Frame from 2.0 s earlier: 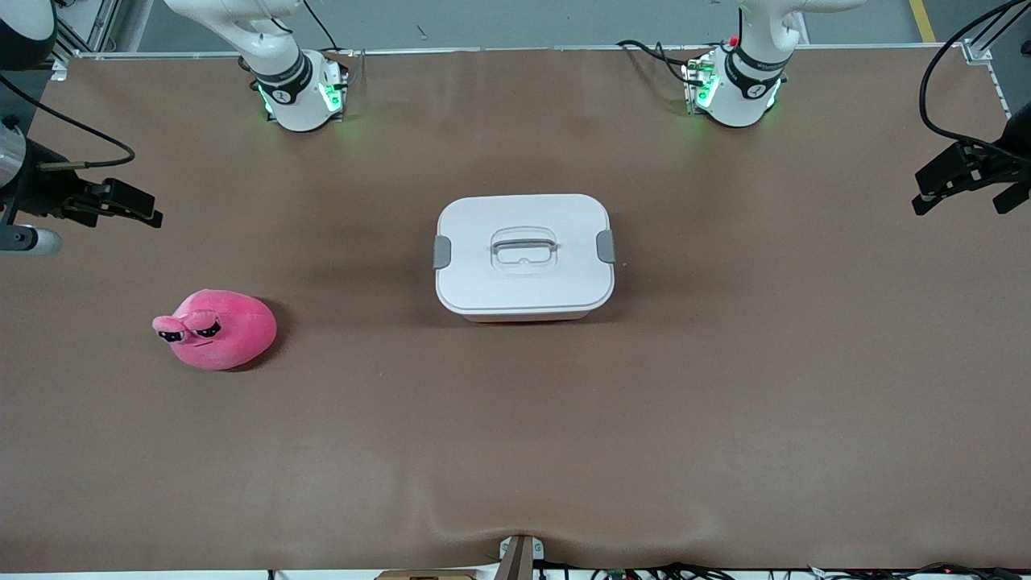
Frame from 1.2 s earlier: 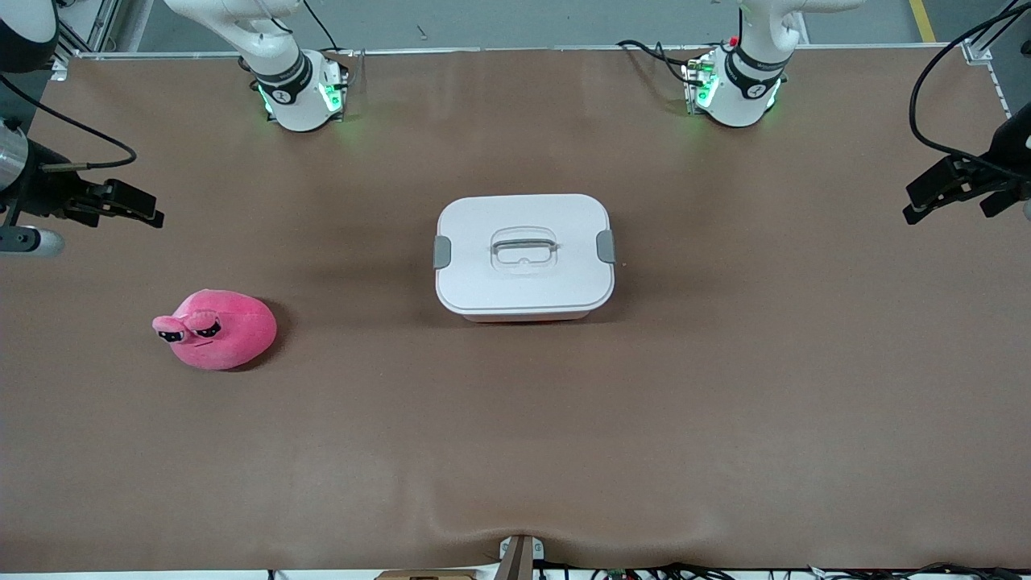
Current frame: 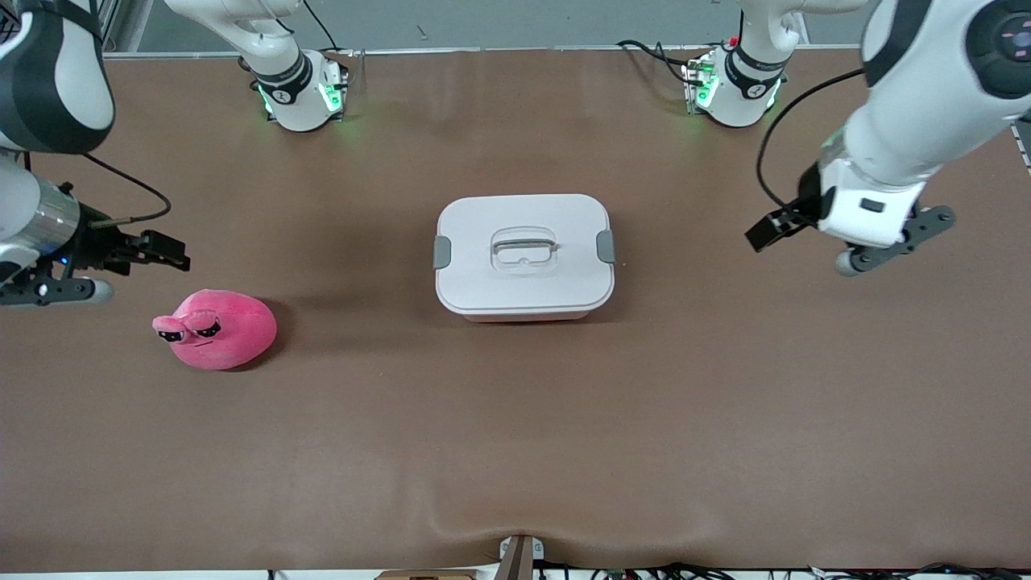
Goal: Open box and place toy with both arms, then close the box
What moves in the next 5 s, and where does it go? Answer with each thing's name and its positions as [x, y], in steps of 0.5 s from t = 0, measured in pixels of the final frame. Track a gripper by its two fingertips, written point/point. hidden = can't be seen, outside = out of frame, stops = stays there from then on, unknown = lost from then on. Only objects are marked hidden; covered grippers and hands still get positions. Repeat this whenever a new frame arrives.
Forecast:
robot's left gripper: [758, 246]/[811, 219] [679, 244]/[721, 205] [627, 250]/[654, 201] [568, 255]/[584, 205] [538, 256]/[545, 206] [519, 260]/[522, 213] [521, 268]/[522, 223] [524, 253]/[526, 212] [527, 251]/[528, 217] [528, 247]/[528, 227] [528, 243]/[528, 239]
robot's right gripper: [130, 268]/[185, 264] [132, 316]/[190, 300] [171, 333]/[221, 310] [175, 337]/[225, 314] [182, 334]/[229, 310] [186, 332]/[233, 309] [191, 330]/[228, 311] [188, 329]/[223, 310] [203, 319]/[213, 314] [203, 316]/[211, 312] [193, 319]/[200, 313]

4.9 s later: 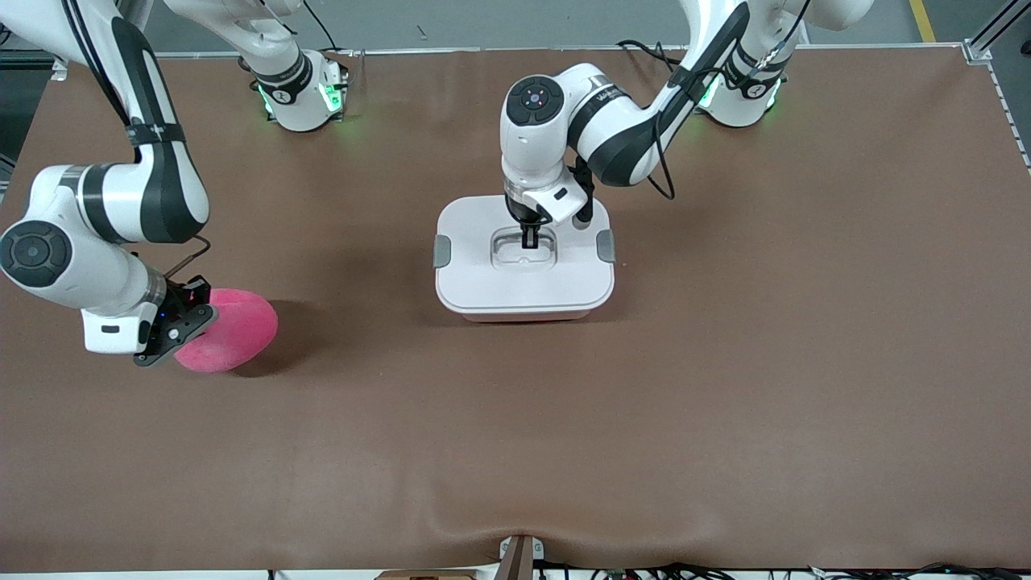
pink plush toy: [221, 330] [232, 319] [224, 308] [228, 313] [208, 325] [202, 334] [243, 324] [311, 293] [375, 259] [420, 221] [442, 208]
white box lid with handle: [524, 253] [524, 251] [523, 251] [522, 250] [523, 245] [528, 247] [554, 262] [602, 277] [653, 285] [699, 284] [729, 278]
robot's left gripper: [528, 242]/[528, 236] [528, 243]/[528, 239] [528, 243]/[528, 240] [527, 242]/[527, 239] [527, 238]/[527, 235] [529, 234]/[529, 231] [556, 252]/[556, 249] [603, 276]/[602, 273] [657, 289]/[657, 285] [712, 274]/[712, 270] [751, 276]/[751, 272]
robot's right gripper: [192, 321]/[199, 316] [197, 311]/[203, 304] [193, 297]/[199, 290] [202, 304]/[206, 296] [180, 311]/[184, 303] [184, 323]/[185, 315] [226, 311]/[224, 303] [304, 265]/[302, 257] [376, 229]/[374, 222] [435, 190]/[433, 183] [452, 182]/[449, 175]

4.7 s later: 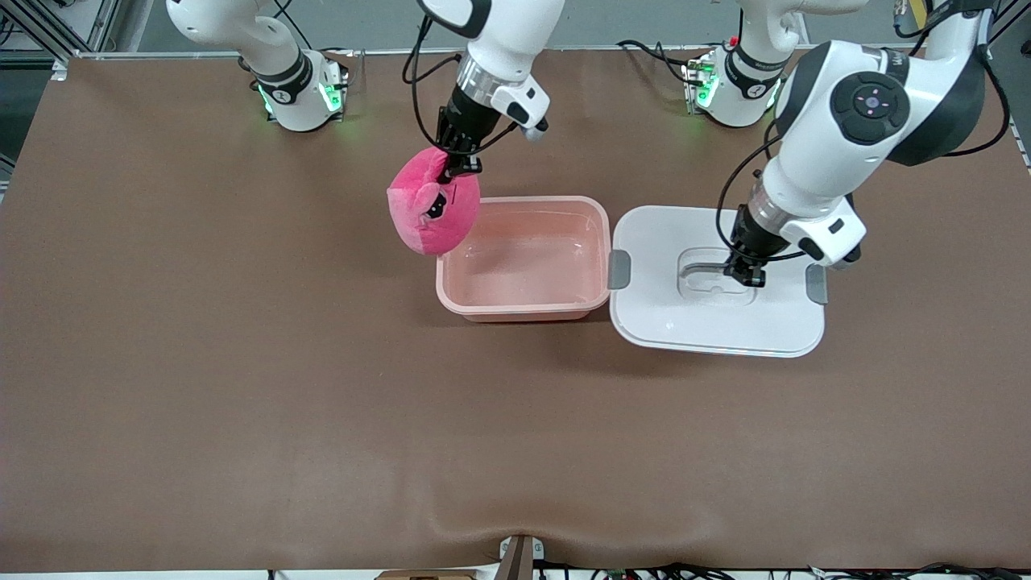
pink plush toy: [433, 203] [448, 212] [463, 221] [516, 266] [526, 261] [535, 263] stops
white box lid with handle: [717, 280] [738, 276] [760, 271] [765, 266] [765, 266] [762, 266] [749, 264] [735, 263] [700, 265] [665, 267] [630, 268]
robot's left gripper: [730, 274]/[729, 270] [760, 276]/[760, 272] [777, 267]/[777, 263] [780, 261]/[780, 257] [780, 261]/[780, 257] [780, 261]/[780, 257] [778, 261]/[778, 257] [751, 258]/[751, 254] [719, 259]/[719, 255] [680, 261]/[680, 257] [639, 264]/[639, 260]
robot's right gripper: [443, 180]/[440, 173] [449, 188]/[446, 182] [462, 197]/[453, 178] [480, 183]/[461, 146] [362, 261]/[371, 211] [257, 300]/[286, 249] [140, 294]/[186, 251] [117, 261]/[176, 236] [111, 236]/[173, 230] [79, 221]/[143, 218] [54, 212]/[117, 220]

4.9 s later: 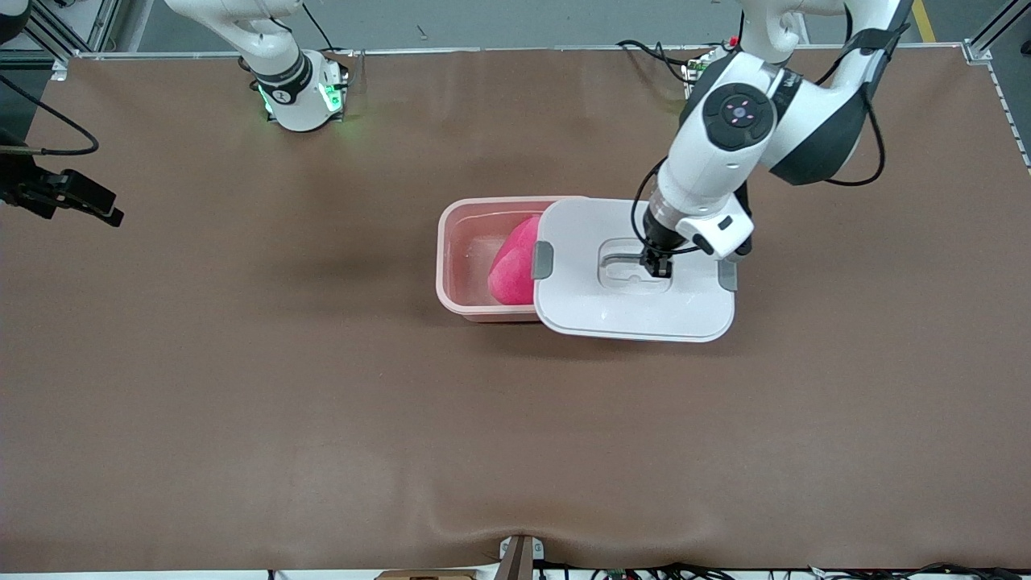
white box lid with handle: [635, 269] [607, 263] [579, 258] [556, 246] [541, 244] [533, 242] [531, 246] [529, 248] [526, 252] stops
robot's left gripper: [644, 264]/[644, 260] [614, 262]/[614, 258] [587, 254]/[586, 250] [560, 238]/[560, 234] [548, 237]/[548, 234] [539, 234]/[539, 231] [537, 240]/[537, 237] [534, 241]/[534, 238] [531, 245]/[531, 242] stops
robot's right gripper: [55, 214]/[118, 220] [61, 205]/[126, 206] [59, 205]/[125, 205] [52, 200]/[119, 197] [51, 207]/[115, 201] [59, 190]/[124, 187] [57, 187]/[122, 185] [55, 190]/[120, 189] [54, 199]/[119, 197] stops

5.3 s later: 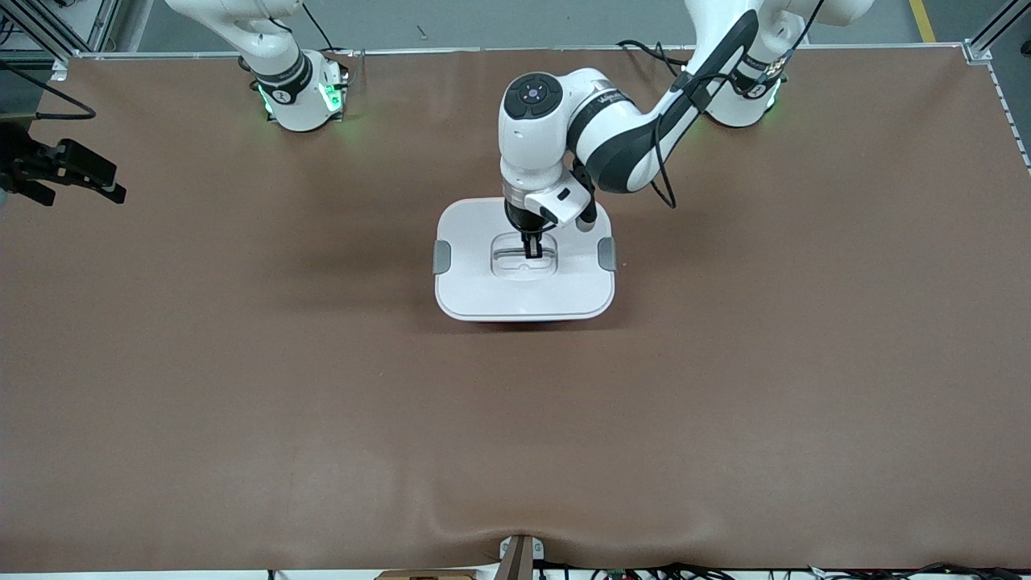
robot's left gripper: [529, 256]/[529, 249] [534, 268]/[530, 233] [541, 272]/[542, 227] [580, 287]/[591, 240] [627, 287]/[654, 242] [689, 285]/[728, 244] [743, 289]/[789, 253] [777, 281]/[826, 245] [794, 281]/[842, 244] [839, 251]/[896, 222] [859, 222]/[920, 201]

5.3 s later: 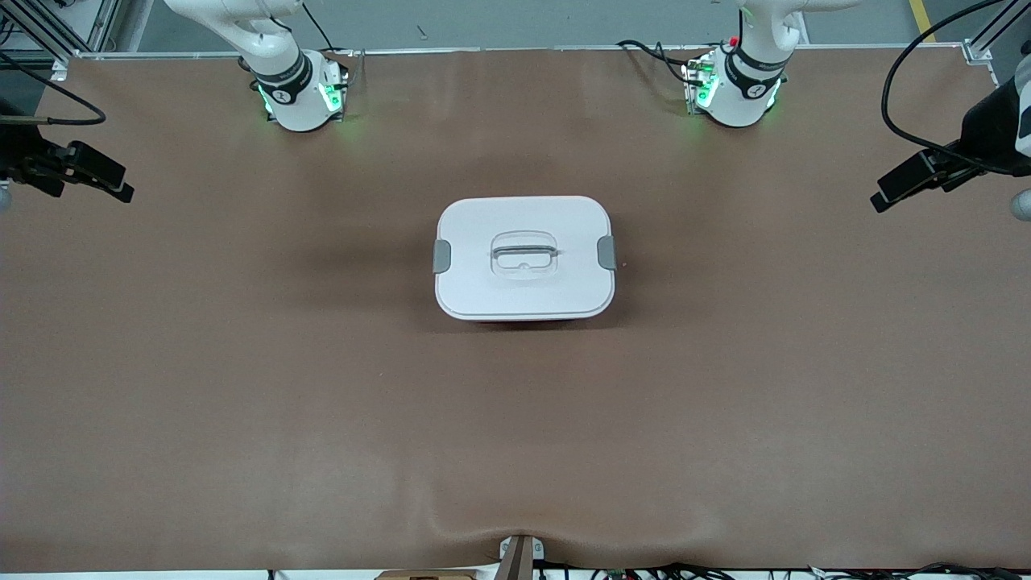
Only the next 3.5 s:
robot's left gripper: [878, 206]/[939, 187] [876, 188]/[938, 170] [854, 162]/[917, 153] [884, 167]/[949, 163] [884, 169]/[950, 166] [886, 169]/[951, 167] [896, 168]/[965, 168] [899, 170]/[970, 167]

